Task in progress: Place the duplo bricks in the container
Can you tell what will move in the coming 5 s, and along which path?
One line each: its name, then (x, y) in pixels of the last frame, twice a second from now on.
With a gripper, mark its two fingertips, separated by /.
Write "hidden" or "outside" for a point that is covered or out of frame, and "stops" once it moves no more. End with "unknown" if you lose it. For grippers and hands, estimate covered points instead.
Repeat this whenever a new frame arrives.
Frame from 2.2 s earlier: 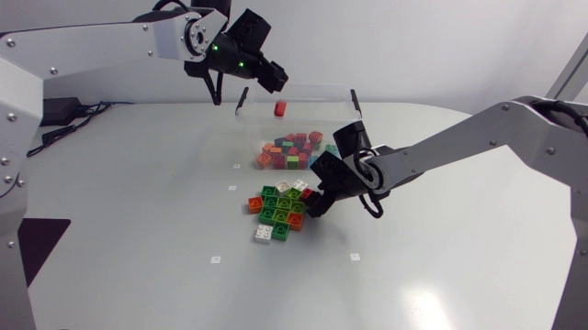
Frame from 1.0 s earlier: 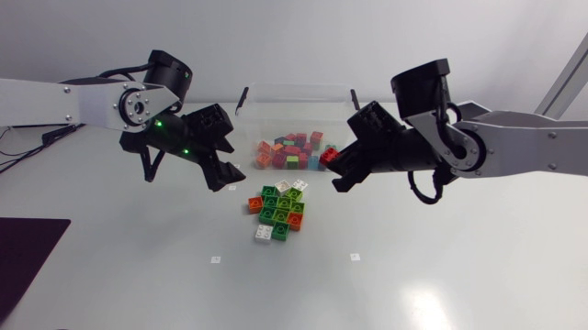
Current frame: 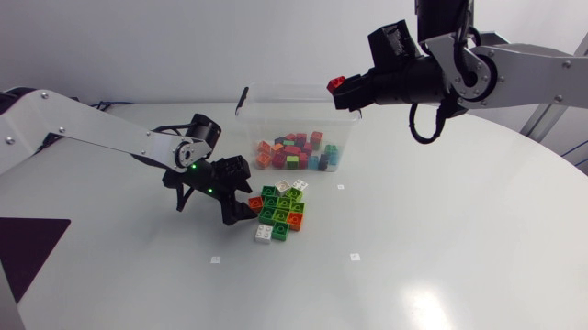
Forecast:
red duplo brick: (337, 86) (327, 86) (320, 85) hidden (307, 147) stops
orange duplo brick: (255, 204) (251, 199) (245, 189) (242, 152) (249, 108) (263, 90) (275, 89) (278, 105) (277, 143) stops
robot's left gripper: (252, 195)/(256, 222) (259, 200)/(261, 212) (250, 187)/(252, 198) (243, 149)/(247, 161) (248, 94)/(256, 103) (260, 80)/(269, 87) (269, 84)/(278, 90) (273, 79)/(290, 89) (248, 105)/(270, 126) (240, 162)/(252, 191) (241, 196)/(245, 227)
robot's right gripper: (333, 97)/(345, 93) (323, 97)/(335, 94) (318, 95)/(329, 93) (312, 100)/(335, 94) (323, 93)/(356, 85) (323, 140)/(355, 126) (315, 176)/(344, 159) (300, 213)/(324, 189) (303, 245)/(320, 217) (301, 253)/(316, 226) (299, 242)/(311, 215)

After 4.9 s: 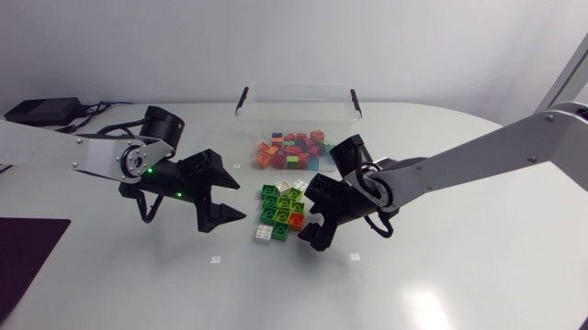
orange duplo brick: (296, 221) (296, 221) (296, 221) (302, 222) (316, 218) (323, 193) (322, 146) (316, 109) (317, 104) (333, 140) (329, 142)
white duplo brick: (264, 234) (264, 234) (264, 234) (264, 234) (264, 234) (263, 237) (259, 239) (249, 213) (253, 164) (265, 101) (275, 93)
robot's left gripper: (240, 191)/(245, 222) (242, 204)/(245, 236) (243, 206)/(245, 239) (248, 211)/(249, 244) (260, 231)/(259, 264) (270, 233)/(269, 259) (263, 245)/(262, 257) (254, 215)/(253, 228) (257, 170)/(259, 182) (267, 106)/(273, 115) (276, 95)/(283, 102)
robot's right gripper: (298, 241)/(312, 216) (299, 238)/(310, 211) (294, 236)/(301, 214) (296, 230)/(299, 220) (314, 227)/(318, 216) (321, 211)/(326, 200) (318, 151)/(325, 142) (313, 111)/(321, 105) (311, 95)/(321, 91) (307, 97)/(332, 87) (321, 111)/(351, 96)

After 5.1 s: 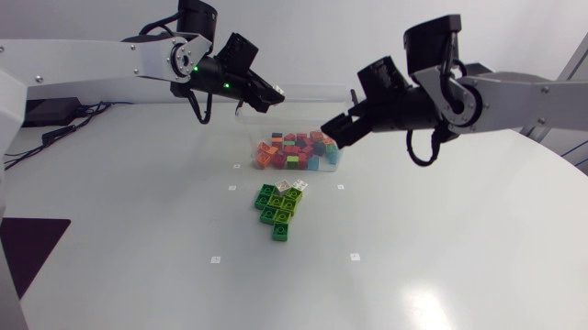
white duplo brick: (277, 92) (277, 86) (273, 125) hidden hidden hidden hidden hidden hidden hidden hidden
dark green duplo brick: (280, 232) (280, 232) (280, 232) hidden hidden (280, 232) (280, 232) (289, 232) (299, 232) (309, 221) (319, 195)
robot's left gripper: (277, 96)/(284, 102) (276, 89)/(283, 95) (264, 91)/(283, 105) (237, 116)/(255, 139) (214, 145)/(229, 173) (202, 164)/(214, 195) (186, 169)/(199, 203) (183, 173)/(196, 207) (193, 180)/(204, 214) (232, 200)/(240, 234) (254, 212)/(267, 242)
robot's right gripper: (319, 131)/(349, 115) (304, 200)/(328, 174) (294, 236)/(314, 206) (284, 259)/(300, 227) (279, 246)/(298, 216) (263, 230)/(297, 211) (266, 236)/(299, 224) (274, 236)/(297, 229) (291, 234)/(305, 230) (302, 221)/(315, 218) (316, 186)/(330, 185)

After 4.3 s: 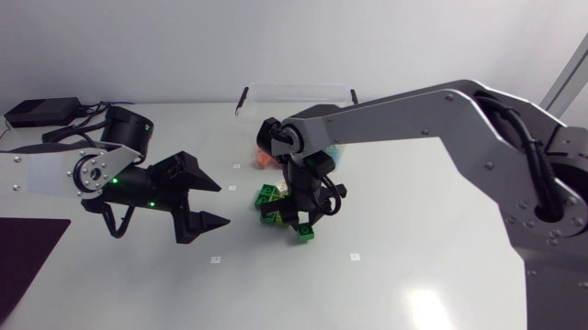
dark green duplo brick: (305, 232) (315, 206) (325, 180) (333, 156) (331, 139) (322, 120) (315, 110) (307, 91) (307, 92) (304, 106) (300, 122)
dark green duplo brick: (268, 215) (268, 215) (268, 214) (268, 212) (264, 210) (231, 229) (224, 233) (224, 233) (224, 231) (232, 193) (242, 148)
robot's left gripper: (221, 193)/(229, 228) (245, 209)/(256, 240) (257, 205)/(273, 233) (258, 198)/(277, 224) (261, 206)/(273, 223) (251, 211)/(260, 224) (216, 206)/(222, 242) (223, 227)/(219, 262) (230, 225)/(228, 241) (221, 208)/(220, 221) (232, 132)/(236, 143)
robot's right gripper: (298, 232)/(311, 228) (311, 199)/(325, 197) (320, 169)/(334, 169) (326, 152)/(340, 152) (322, 134)/(337, 134) (313, 110)/(328, 110) (305, 109)/(320, 109) (298, 84)/(312, 84) (299, 89)/(312, 89) (296, 95)/(318, 96) (303, 89)/(336, 88)

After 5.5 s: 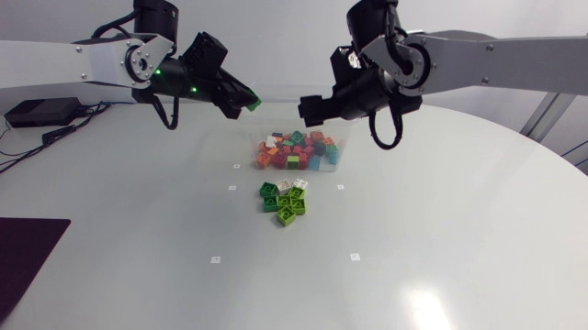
dark green duplo brick: (253, 102) (264, 97) (270, 130) (270, 153) stops
lime green duplo brick: (298, 206) (298, 206) (298, 206) (298, 206) (299, 208) (305, 207) (308, 206) (310, 208) (319, 200) (330, 171) (328, 130)
robot's left gripper: (252, 95)/(258, 103) (265, 89)/(273, 95) (260, 82)/(280, 98) (230, 87)/(255, 111) (222, 126)/(242, 156) (225, 139)/(242, 172) (231, 170)/(239, 205) (247, 193)/(251, 224) (261, 195)/(264, 223) (266, 208)/(267, 221) (263, 202)/(263, 214)
robot's right gripper: (303, 123)/(337, 118) (291, 176)/(323, 164) (292, 202)/(321, 191) (292, 204)/(321, 195) (295, 213)/(324, 203) (306, 201)/(336, 193) (297, 213)/(325, 200) (300, 211)/(314, 203) (313, 205)/(323, 198) (324, 175)/(335, 170) (319, 129)/(331, 126)

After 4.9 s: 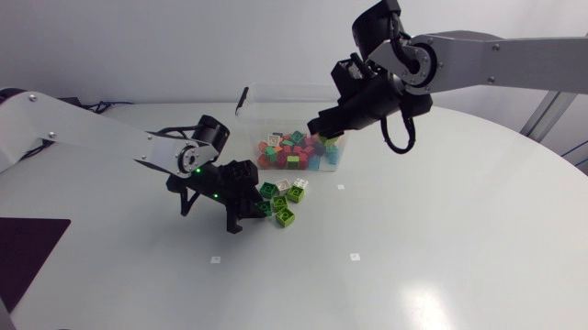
lime green duplo brick: (329, 138) (326, 102) (324, 123) (322, 145) (321, 153) hidden hidden hidden hidden hidden hidden
dark green duplo brick: (264, 209) (254, 178) (264, 140) (273, 103) (280, 85) (283, 128) (286, 144) hidden hidden hidden hidden
robot's left gripper: (264, 209)/(265, 220) (255, 178)/(257, 190) (263, 126)/(267, 138) (271, 91)/(277, 101) (279, 86)/(286, 93) (275, 86)/(289, 99) (250, 80)/(271, 103) (235, 125)/(246, 154) (240, 166)/(243, 194) (255, 168)/(256, 195) (261, 173)/(260, 201)
robot's right gripper: (320, 137)/(332, 133) (318, 102)/(330, 100) (310, 102)/(321, 101) (304, 105)/(326, 102) (320, 99)/(348, 96) (304, 157)/(331, 147) (294, 192)/(317, 177) (279, 221)/(301, 204) (273, 226)/(295, 209) (277, 227)/(290, 217) (289, 227)/(297, 220)

